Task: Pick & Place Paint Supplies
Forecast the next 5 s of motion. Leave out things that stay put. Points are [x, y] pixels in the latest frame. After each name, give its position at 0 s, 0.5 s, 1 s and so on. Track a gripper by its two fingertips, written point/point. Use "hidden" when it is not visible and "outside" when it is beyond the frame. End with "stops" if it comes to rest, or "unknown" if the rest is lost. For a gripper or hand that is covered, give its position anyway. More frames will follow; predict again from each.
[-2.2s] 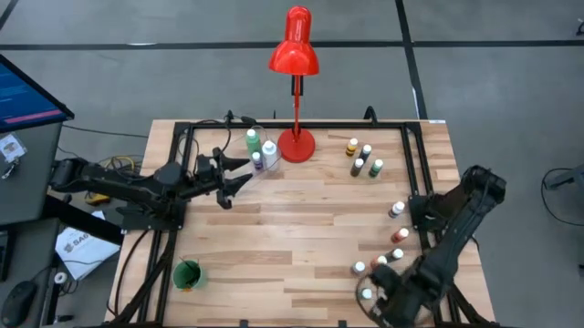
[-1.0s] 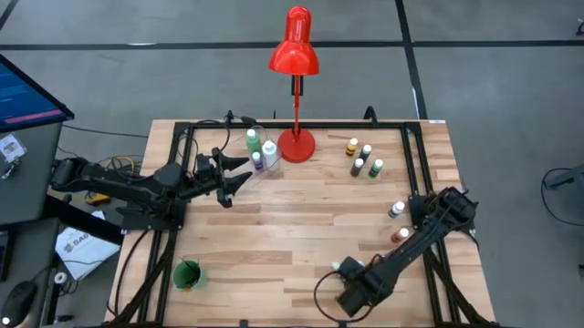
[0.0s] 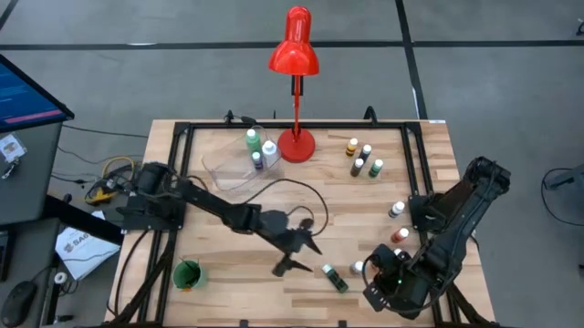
dark green paint bottle: [336, 278] [339, 276] [342, 273] [344, 272] [343, 274] [343, 281] [316, 243] hidden hidden hidden hidden
robot's left gripper: [321, 255]/[313, 271] [331, 258]/[322, 273] [339, 259]/[331, 273] [338, 256]/[333, 267] [336, 263]/[332, 270] [334, 271]/[331, 276] [314, 244]/[313, 251] [250, 166]/[252, 172] [228, 148]/[232, 152] [228, 153]/[232, 157] [230, 156]/[233, 160]

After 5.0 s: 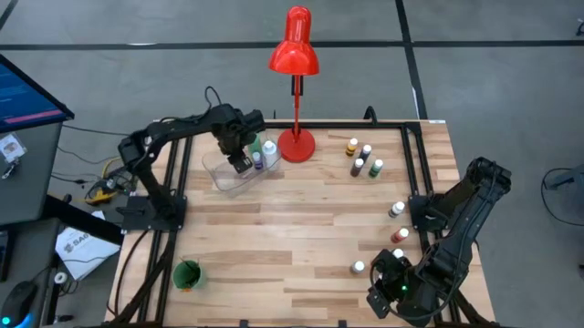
robot's left gripper: [230, 156]/[233, 160] [224, 159]/[227, 164] [220, 160]/[223, 165] [213, 164]/[215, 169] [212, 159]/[215, 167] [214, 159]/[219, 168] [262, 167]/[263, 179] [328, 213]/[324, 230] [342, 227]/[338, 244] [310, 196]/[307, 214] [294, 181]/[292, 199]
robot's right gripper: [370, 291]/[370, 291] [370, 291]/[370, 291] [370, 291]/[371, 291] [370, 291]/[371, 291] [370, 291]/[371, 291] [370, 291]/[371, 291] [372, 288]/[372, 288] [380, 293]/[380, 293] [380, 281]/[380, 281] [372, 279]/[372, 279] [370, 278]/[370, 278]

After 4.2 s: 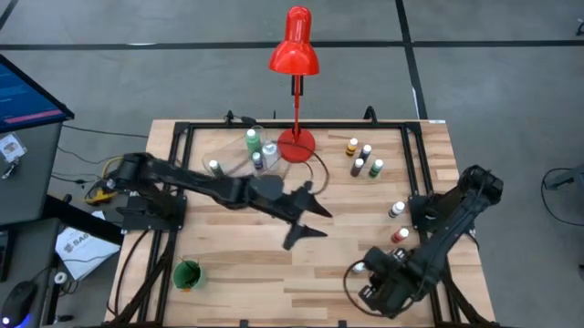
gray paint bottle: [357, 269] [355, 267] [354, 266] [350, 263] [338, 254] [331, 249] stops
orange paint bottle: hidden hidden hidden hidden hidden [378, 262] hidden [378, 262] [371, 258] [355, 247] [352, 240]
white paint bottle: hidden hidden hidden hidden hidden [387, 278] hidden [387, 278] [379, 275] [358, 268] [358, 270]
black paint bottle: [394, 256] [394, 256] [394, 256] [394, 256] [394, 256] [394, 256] [394, 256] [394, 256] [391, 253] [383, 247] [377, 244]
robot's left gripper: [333, 218]/[329, 236] [299, 184]/[297, 202] [293, 181]/[291, 199] [293, 182]/[291, 199] stops
robot's right gripper: [374, 280]/[374, 280] [371, 278]/[371, 278] [368, 278]/[368, 278] [355, 272]/[355, 272] [336, 263]/[336, 263] [362, 265]/[362, 265] [406, 304]/[406, 304] [405, 288]/[405, 288] [396, 278]/[396, 278] [374, 262]/[374, 262] [350, 249]/[350, 249]

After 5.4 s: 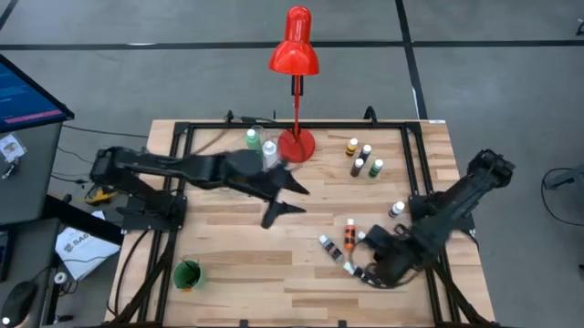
gray paint bottle: [331, 249] [331, 249] [332, 249] [331, 249] [335, 250] [311, 224] [246, 183] [222, 170] hidden hidden hidden
robot's left gripper: [308, 195]/[305, 211] [326, 227]/[319, 242] [330, 236]/[322, 249] [327, 238]/[321, 249] [326, 242]/[323, 247] [309, 226]/[307, 233] [233, 177]/[235, 182] [203, 170]/[208, 175] [210, 167]/[214, 172] [212, 164]/[216, 168] [216, 171]/[220, 175]
robot's right gripper: [376, 258]/[376, 258] [382, 275]/[382, 275] [378, 284]/[378, 284] stops

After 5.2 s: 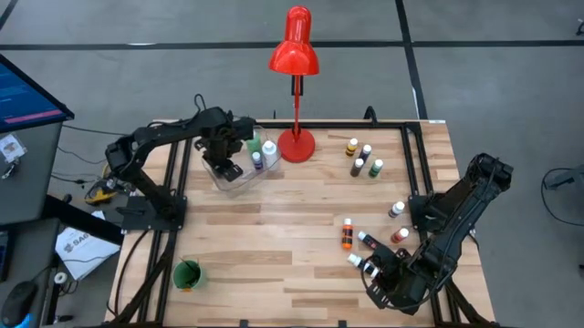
orange paint bottle: [347, 233] [347, 233] [347, 233] [347, 233] [347, 233] [347, 233] [347, 233] hidden hidden [335, 248] [329, 251]
robot's left gripper: [216, 171]/[220, 175] [214, 172]/[218, 177] [213, 175]/[217, 180] [212, 174]/[217, 179] [212, 173]/[218, 180] [232, 166]/[238, 173] [309, 163]/[310, 176] [300, 164]/[298, 177] [259, 144]/[256, 157] [268, 165]/[266, 177] [310, 216]/[304, 230]
robot's right gripper: [374, 282]/[374, 282] [374, 282]/[374, 282] [374, 282]/[374, 282] [374, 282]/[374, 282] [374, 282]/[374, 282] [374, 282]/[374, 282] [374, 274]/[374, 274] [360, 228]/[360, 228] [352, 226]/[352, 226] [333, 231]/[333, 231] [357, 254]/[357, 254]

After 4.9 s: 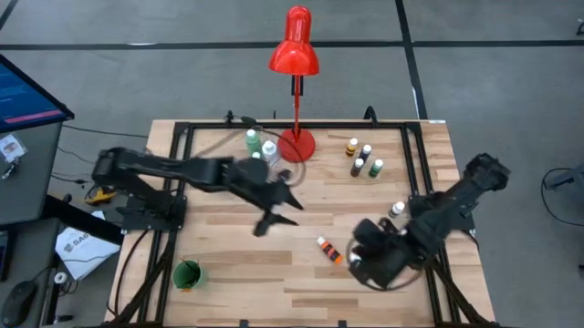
orange paint bottle: [329, 251] [329, 251] [328, 251] [328, 251] [328, 251] [328, 251] [328, 252] [330, 251] [325, 242] [296, 219] hidden
robot's left gripper: [301, 209]/[295, 223] [324, 229]/[317, 241] [326, 238]/[319, 249] [325, 239]/[318, 250] [323, 239]/[316, 250] [324, 239]/[317, 250] [323, 241]/[318, 248] [322, 244]/[318, 249] [319, 237]/[317, 243] [280, 200]/[281, 206] [259, 195]/[260, 200]
robot's right gripper: [353, 249]/[353, 249] [361, 277]/[361, 277] [360, 285]/[360, 285] stops

